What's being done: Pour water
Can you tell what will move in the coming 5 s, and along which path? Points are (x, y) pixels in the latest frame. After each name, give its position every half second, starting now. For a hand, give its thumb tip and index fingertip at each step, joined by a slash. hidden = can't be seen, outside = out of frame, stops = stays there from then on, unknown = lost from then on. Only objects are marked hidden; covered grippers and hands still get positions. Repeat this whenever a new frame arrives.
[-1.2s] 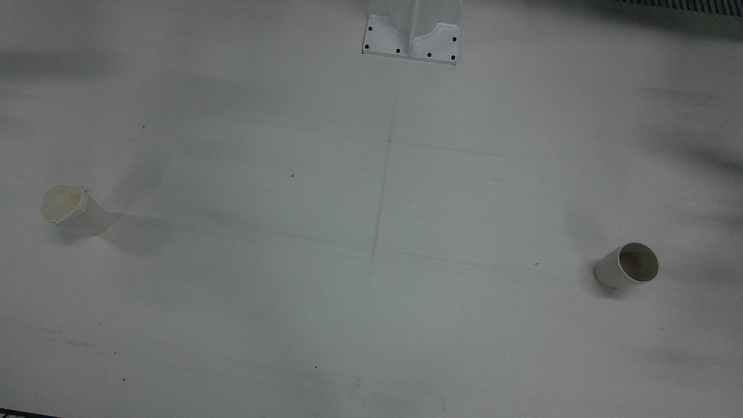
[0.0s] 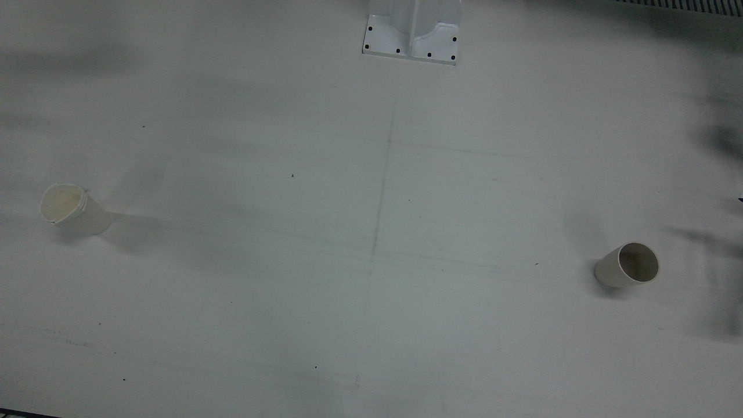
sturdy beige cup: (627, 266) (627, 266) (625, 264) (624, 263) (623, 261) (627, 261) (631, 261) (635, 260) (643, 252) (651, 244) (662, 244)
left robot hand: outside outside outside outside outside outside outside outside outside (26, 159)/(0, 216) (51, 170)/(20, 223)
right robot hand: outside (680, 209)/(701, 311) (652, 216)/(670, 317) (625, 223)/(640, 322) (600, 229)/(613, 326) (601, 236)/(614, 307) (603, 242)/(615, 288) (605, 246)/(617, 271) (612, 236)/(629, 263) (618, 227)/(641, 256) (630, 227)/(654, 256)

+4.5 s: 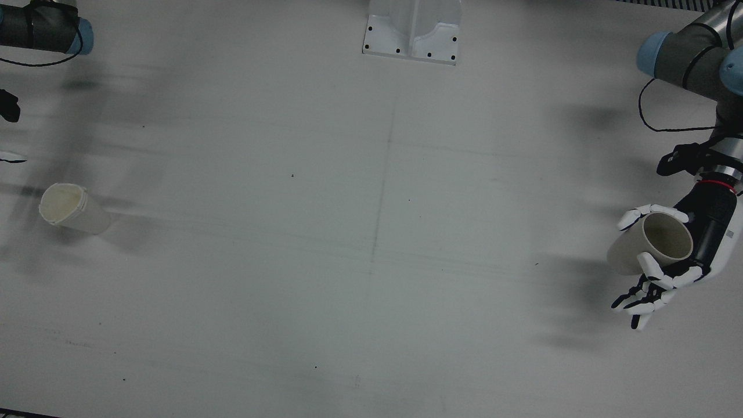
sturdy beige cup: (651, 244) (662, 244) (673, 244) (690, 242) (713, 239) (690, 230) (570, 192) (436, 150) (372, 133) (402, 150) (433, 168)
white paper cup: (75, 210) (75, 210) (75, 210) (85, 211) (103, 211) (84, 193) (109, 127) (143, 54) (155, 18) (136, 32) (117, 46)
left robot hand: (26, 159)/(0, 216) (52, 170)/(21, 223) (78, 181)/(43, 230) (98, 189)/(68, 231) (113, 195)/(97, 228) (104, 173)/(82, 211) (128, 109)/(104, 138) (157, 40)/(134, 58) (169, 2)/(144, 15) (156, 8)/(127, 23) (143, 13)/(110, 32)
right robot hand: (619, 226)/(642, 255) (630, 227)/(655, 256) (642, 227)/(668, 256) (661, 226)/(688, 254) (686, 222)/(716, 249) (663, 214)/(688, 241) (557, 172)/(559, 202) (439, 126)/(416, 159) (380, 107)/(347, 141) (399, 128)/(378, 159) (418, 149)/(410, 177)

